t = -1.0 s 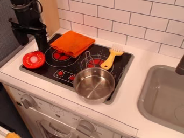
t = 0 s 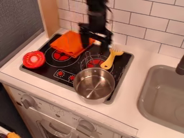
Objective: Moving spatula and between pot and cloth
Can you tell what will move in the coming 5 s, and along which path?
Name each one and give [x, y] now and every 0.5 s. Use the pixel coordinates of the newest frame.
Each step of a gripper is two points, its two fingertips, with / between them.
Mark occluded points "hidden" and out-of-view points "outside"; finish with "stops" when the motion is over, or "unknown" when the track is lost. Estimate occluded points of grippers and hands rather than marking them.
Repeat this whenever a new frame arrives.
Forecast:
yellow spatula brush: [112, 57] [115, 56] [117, 54] [117, 55] [117, 55] [119, 54] [105, 50] [74, 46] [54, 66] [57, 74] [55, 76]
black robot gripper: [85, 48]/[103, 52] [95, 55]/[112, 60] [98, 58]/[114, 62] [99, 54]/[117, 60] [110, 58]/[127, 62] [113, 57]/[123, 61] [100, 52]/[109, 55] [69, 46]/[78, 50] [48, 68]/[57, 72] [50, 74]/[59, 79] [44, 69]/[62, 75]

